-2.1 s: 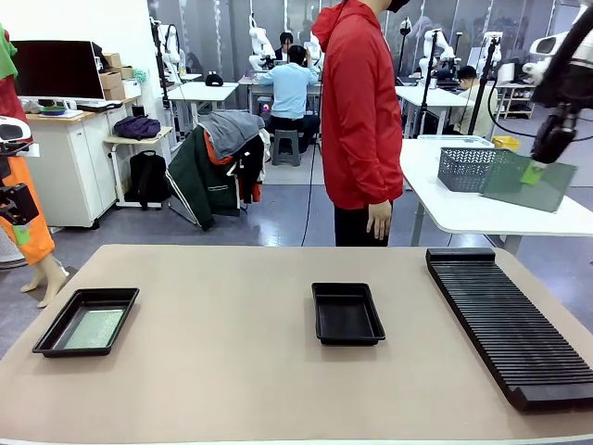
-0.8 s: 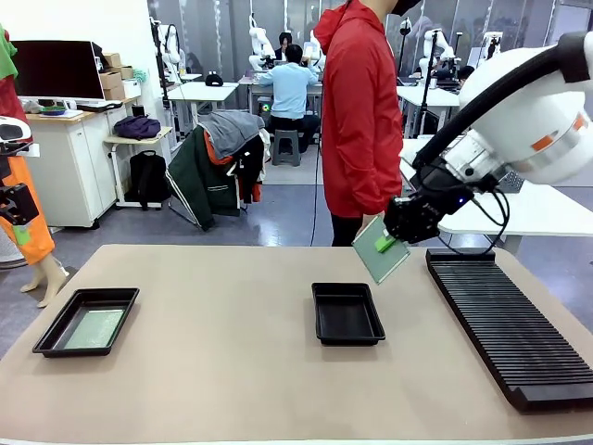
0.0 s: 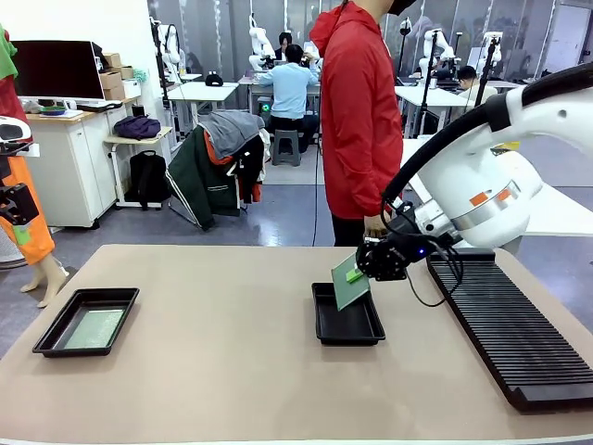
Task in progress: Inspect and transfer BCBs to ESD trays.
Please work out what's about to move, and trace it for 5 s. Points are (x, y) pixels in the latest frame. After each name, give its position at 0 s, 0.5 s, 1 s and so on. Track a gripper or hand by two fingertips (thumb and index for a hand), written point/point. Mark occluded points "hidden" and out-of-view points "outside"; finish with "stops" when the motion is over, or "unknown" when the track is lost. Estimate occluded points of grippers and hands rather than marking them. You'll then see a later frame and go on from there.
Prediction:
green circuit board: (350, 281) (343, 296) (338, 306) (336, 310) (337, 310) (340, 309) (345, 310) (347, 317) stops
human hand: (387, 233)/(385, 241) (389, 230)/(386, 238) (391, 226)/(387, 234) (392, 222)/(389, 230) (392, 219)/(388, 226) (391, 216)/(387, 223) (390, 216)/(386, 223) (388, 216)/(384, 223) (388, 217)/(384, 224) (386, 223)/(382, 231) (383, 230)/(379, 238)
robot's right gripper: (349, 280)/(349, 280) (341, 298)/(340, 297) (337, 307)/(337, 307) (335, 309)/(334, 309) (335, 309)/(334, 308) (343, 309)/(329, 297) (365, 301)/(335, 285) (388, 287)/(351, 280) (398, 280)/(359, 274) stops

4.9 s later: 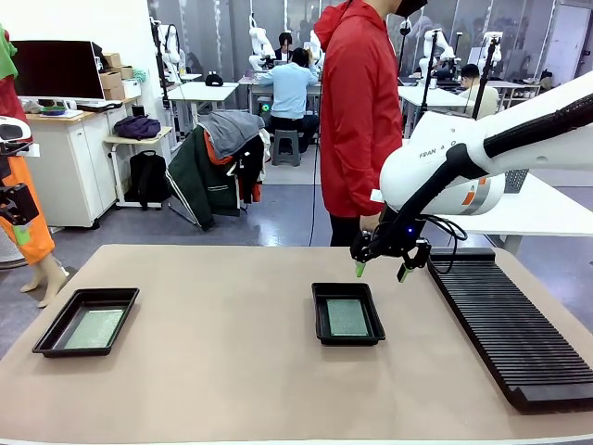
human hand: (382, 230)/(378, 237) (386, 230)/(382, 238) (388, 230)/(384, 237) (391, 230)/(387, 237) (392, 229)/(388, 237) (394, 226)/(390, 233) (397, 218)/(392, 225) (394, 215)/(390, 222) (393, 214)/(390, 221) (390, 216)/(386, 222) (385, 220)/(381, 227)
robot's left gripper: (23, 243)/outside (23, 243)/outside (23, 243)/outside (36, 229)/outside (92, 202)/(38, 198) (184, 210)/(133, 206) (247, 235)/(199, 235) (284, 260)/(239, 266) (306, 281)/(264, 286) (325, 289)/(286, 292) (337, 302)/(299, 304)
robot's right gripper: (398, 280)/(359, 274) (398, 280)/(359, 274) (398, 280)/(359, 274) (400, 278)/(361, 269) (423, 279)/(388, 262) (446, 282)/(416, 261) (461, 285)/(434, 262) stops

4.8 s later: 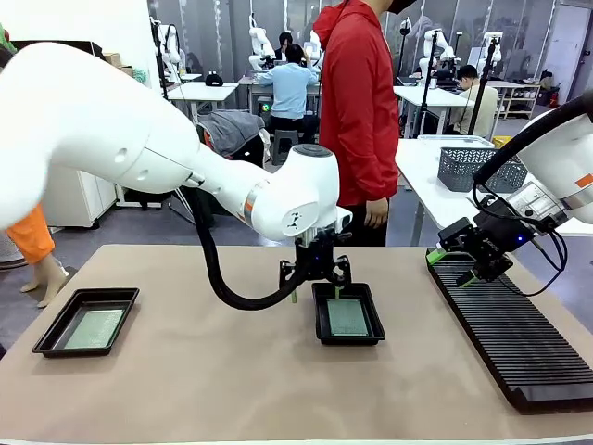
human hand: (385, 219)/(381, 225) (385, 222)/(380, 228) (384, 224)/(379, 232) (385, 224)/(380, 232) (394, 216)/(389, 222) (396, 212)/(391, 218) (394, 211)/(389, 217) (393, 211)/(388, 217) (391, 212)/(386, 218) stops
robot's left gripper: (335, 297)/(296, 299) (336, 306)/(298, 306) (335, 307)/(297, 305) (335, 307)/(297, 305) (329, 308)/(300, 306) (325, 311)/(304, 310) (321, 311)/(310, 311) (317, 310)/(316, 310) (318, 310)/(317, 310) (318, 310)/(317, 310) (320, 305)/(319, 305)

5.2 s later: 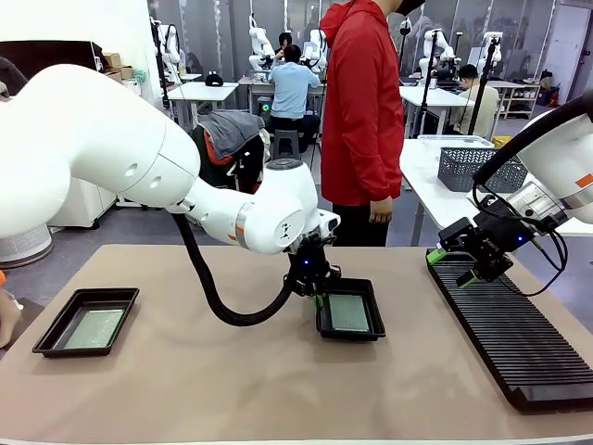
green circuit board: (348, 312) (332, 303) (293, 300) (251, 309) (209, 318) (175, 326) (174, 330) stops
black plastic tray: (347, 309) (330, 299) (289, 295) (246, 303) (204, 312) (169, 320) (169, 325) stops
human hand: (389, 217)/(385, 222) (386, 223)/(382, 229) (385, 227)/(381, 234) (386, 221)/(382, 227) (387, 214)/(383, 220) (388, 209)/(383, 215) (386, 209)/(382, 216) stops
robot's left gripper: (319, 303)/(318, 303) (308, 295)/(307, 295) (266, 290)/(265, 290) (207, 299)/(206, 299) (161, 312)/(160, 312) (147, 315)/(146, 316) (148, 320)/(147, 320) (150, 321)/(149, 321) (159, 318)/(141, 321) (160, 298)/(123, 302) (146, 281)/(102, 282)

